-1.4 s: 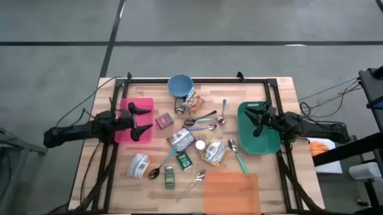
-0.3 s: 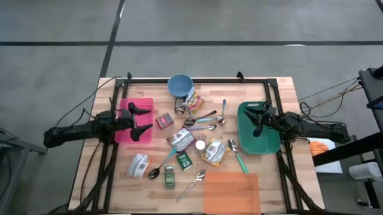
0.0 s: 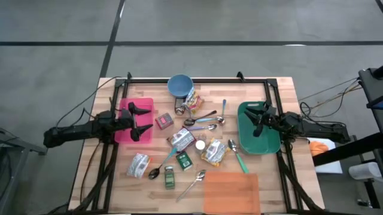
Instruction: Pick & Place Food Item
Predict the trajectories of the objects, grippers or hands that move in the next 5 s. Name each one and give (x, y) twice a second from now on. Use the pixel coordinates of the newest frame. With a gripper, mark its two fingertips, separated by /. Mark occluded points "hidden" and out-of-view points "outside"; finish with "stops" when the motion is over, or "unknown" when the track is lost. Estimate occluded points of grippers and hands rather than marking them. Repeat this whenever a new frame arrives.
robot's right gripper: (244, 112)/(245, 109) (244, 112)/(245, 109) (256, 102)/(257, 99) (258, 103)/(258, 100) (254, 105)/(253, 102) (234, 108)/(235, 105) (219, 114)/(220, 110) (217, 127)/(217, 124) (218, 141)/(216, 133) (217, 150)/(215, 141) (217, 157)/(215, 148)

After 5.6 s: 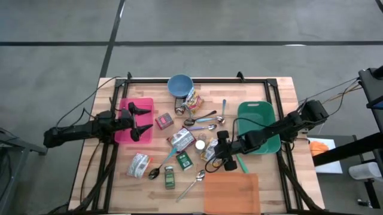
yellow and silver snack bag: (215, 152) (215, 152) (214, 152) (214, 152) (214, 152) (215, 153) (217, 159) (224, 170) (228, 179) (228, 181) (228, 185)
robot's right gripper: (217, 157)/(215, 149) (217, 156)/(215, 148) (216, 153)/(216, 151) (215, 152)/(215, 152) (215, 151)/(215, 151) (215, 149)/(215, 149) (219, 156)/(219, 156) (228, 169)/(228, 169) (234, 176)/(234, 176) (231, 180)/(231, 180) (231, 187)/(231, 187)

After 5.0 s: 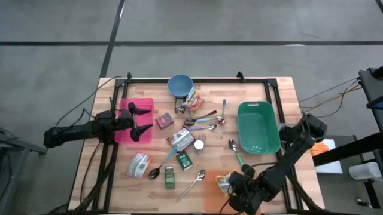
robot's right gripper: (231, 187)/(231, 187) (231, 192)/(231, 192) (231, 190)/(231, 190) (229, 190)/(231, 186) (226, 187)/(231, 179) (220, 176)/(224, 166) (212, 160)/(214, 150) (199, 157)/(199, 146) (190, 144)/(189, 134) (190, 130)/(191, 121) (190, 120)/(189, 110)

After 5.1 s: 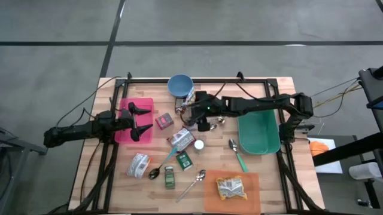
multicolored snack bag: (193, 102) hidden hidden hidden (193, 103) (193, 103) (193, 103) (193, 105) (194, 110) (205, 128) (215, 147)
robot's right gripper: (189, 117)/(189, 108) (183, 111)/(183, 102) (182, 110)/(182, 101) (183, 108)/(183, 99) (183, 106)/(184, 98) (183, 103)/(183, 102) (183, 103)/(183, 103) (181, 103)/(181, 103) (187, 105)/(187, 105) (200, 116)/(200, 116) (213, 140)/(213, 140)

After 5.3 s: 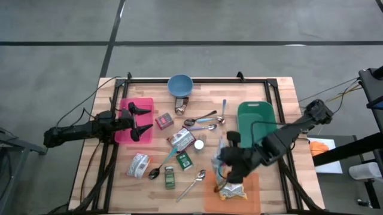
multicolored snack bag: (221, 158) (235, 176) (246, 191) stops
robot's right gripper: (218, 158)/(218, 158) (230, 178)/(230, 178) (244, 188)/(244, 188) (245, 193)/(245, 193) (244, 192)/(246, 189) (241, 192)/(246, 183) (236, 180)/(241, 169) (227, 162)/(231, 150) (210, 153)/(211, 142) (193, 149)/(193, 138) (181, 146)/(181, 135)

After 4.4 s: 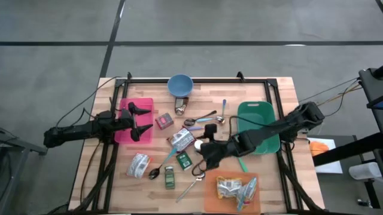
robot's right gripper: (196, 150)/(196, 138) (183, 146)/(183, 135) (172, 143)/(172, 132) (169, 141)/(171, 131) (169, 144)/(170, 134) (173, 145)/(173, 135) (175, 144)/(175, 135) (175, 143)/(175, 138) (175, 141)/(175, 139) (172, 141)/(172, 139) (171, 137)/(171, 135)

